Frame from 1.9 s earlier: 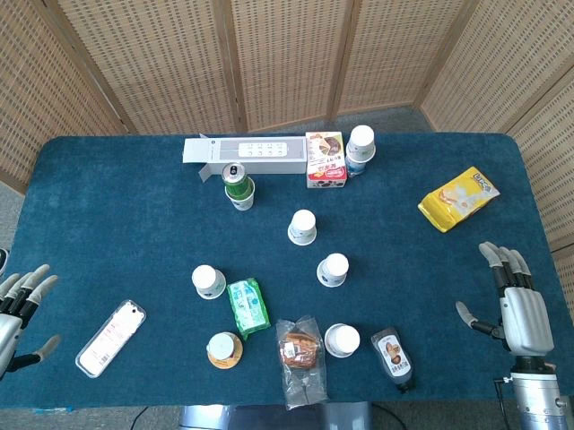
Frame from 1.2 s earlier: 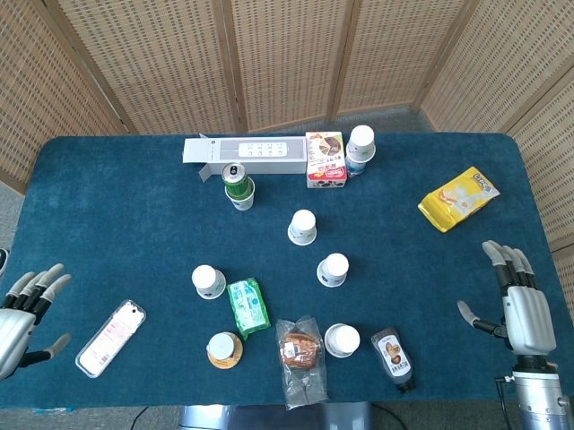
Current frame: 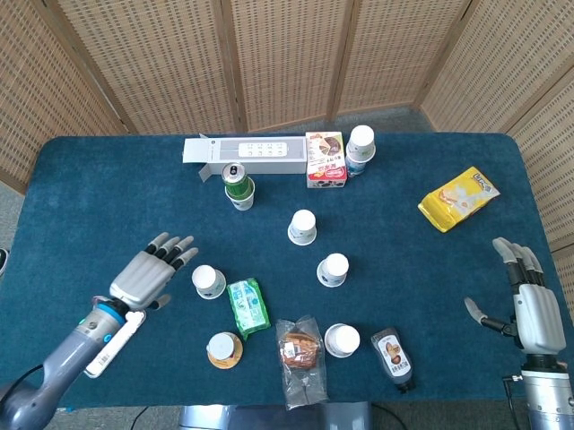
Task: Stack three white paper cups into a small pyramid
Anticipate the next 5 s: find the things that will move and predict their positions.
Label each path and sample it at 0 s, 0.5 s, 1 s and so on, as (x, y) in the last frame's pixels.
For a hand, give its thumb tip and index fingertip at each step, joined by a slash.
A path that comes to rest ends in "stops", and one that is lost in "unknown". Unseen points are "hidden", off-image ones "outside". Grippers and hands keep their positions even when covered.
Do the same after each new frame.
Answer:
white paper cup: (209, 282) (210, 282) (211, 280) (212, 278) (212, 276) (237, 264) (265, 256) (287, 260) (302, 262) stops
left robot hand: (170, 297)/(197, 249) (188, 294)/(215, 249) (202, 291)/(224, 250) (201, 287)/(222, 248) (203, 287)/(220, 250) (224, 277)/(239, 243) (254, 270)/(265, 236) (276, 272)/(286, 238) (293, 273)/(299, 242) (298, 275)/(303, 243) (299, 276)/(307, 218)
right robot hand: (465, 298)/(493, 239) (468, 298)/(497, 239) (470, 297)/(500, 238) stops

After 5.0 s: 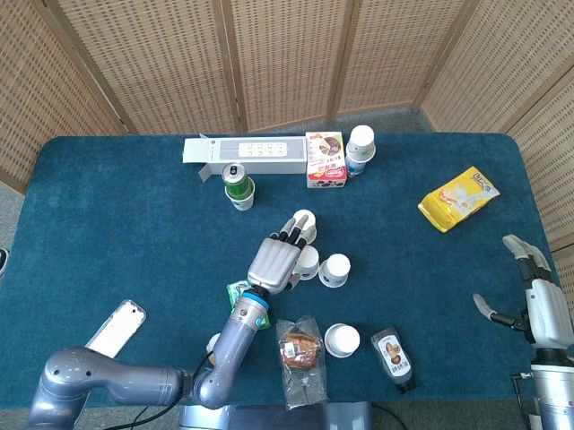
left robot hand: (299, 276)/(307, 216) (273, 274)/(291, 222) (230, 284)/(253, 235) (165, 293)/(184, 243) (104, 307)/(114, 252) (67, 320)/(67, 258) (64, 321)/(62, 258) (63, 321)/(60, 257) (60, 319)/(54, 256) (56, 316)/(49, 254) (54, 314)/(47, 253)
right robot hand: (474, 295)/(503, 237) (469, 297)/(498, 239) (464, 299)/(490, 241) (461, 300)/(487, 242) (458, 302)/(481, 245) (449, 300)/(467, 243) (419, 283)/(427, 224) (367, 262)/(364, 203) (330, 252)/(323, 197) (312, 245)/(304, 192) (308, 242)/(298, 197)

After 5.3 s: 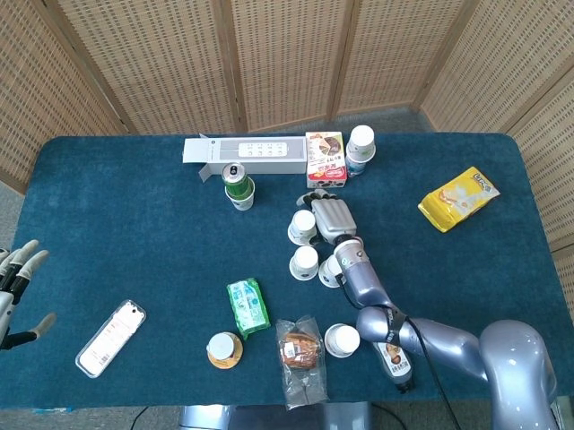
white paper cup: (302, 228) (300, 227) (309, 221) (321, 238) (316, 254) (317, 257) (328, 257) (328, 258) (324, 259) stops
left robot hand: (55, 314)/(48, 253) (55, 315)/(48, 253) (56, 316)/(50, 254) (58, 317)/(53, 254) (60, 317)/(55, 255) (59, 317)/(54, 255) (61, 318)/(57, 256) stops
right robot hand: (309, 241)/(297, 203) (309, 236)/(300, 208) (315, 233)/(308, 202) (329, 252)/(318, 220) (326, 267)/(312, 236) (326, 270)/(311, 239) (334, 268)/(320, 240) (335, 270)/(320, 241) (331, 271)/(313, 236) (333, 271)/(310, 226) (338, 248)/(320, 204)

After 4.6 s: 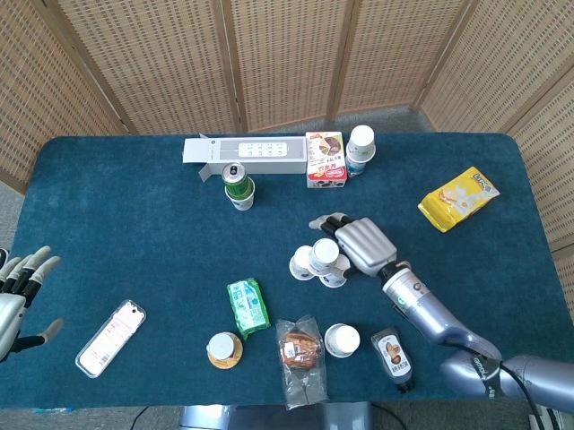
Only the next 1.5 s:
right robot hand: (334, 271)/(310, 225) (339, 243)/(323, 199) (407, 209)/(406, 162) (488, 223)/(505, 176)

